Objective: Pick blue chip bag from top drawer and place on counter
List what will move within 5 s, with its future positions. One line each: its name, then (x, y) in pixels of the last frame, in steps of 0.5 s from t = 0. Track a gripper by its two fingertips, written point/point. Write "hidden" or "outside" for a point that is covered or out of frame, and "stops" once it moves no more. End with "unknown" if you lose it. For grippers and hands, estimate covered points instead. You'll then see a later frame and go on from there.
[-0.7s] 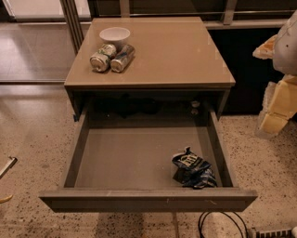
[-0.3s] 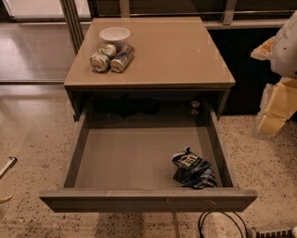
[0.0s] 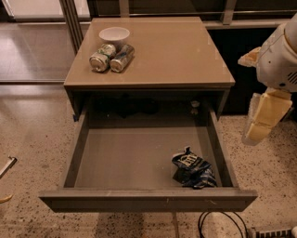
blue chip bag: (195, 171) (195, 171) (195, 171) (195, 171) (194, 171) (192, 171) (187, 172) (181, 171) (177, 163) (173, 150) (175, 136)
robot gripper: (248, 143)/(239, 62) (217, 152)/(203, 82) (200, 166)/(178, 106) (192, 178)/(164, 128) (187, 179)/(161, 142) (182, 180)/(158, 157) (177, 177)/(161, 164) (173, 169)/(167, 165) (171, 157)/(167, 154) (170, 143)/(165, 140) (172, 127)/(168, 123)

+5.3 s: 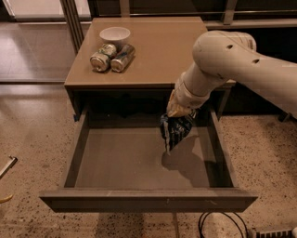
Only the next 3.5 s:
blue chip bag: (178, 127) (183, 97) (186, 65) (179, 57) (174, 59) (167, 62) stops
robot gripper: (174, 116)/(170, 113) (180, 84)/(176, 81) (183, 50)/(180, 46) (177, 43)/(174, 40) (174, 46)/(171, 43) (170, 53)/(168, 48) (169, 57)/(168, 51) (169, 59)/(168, 52)

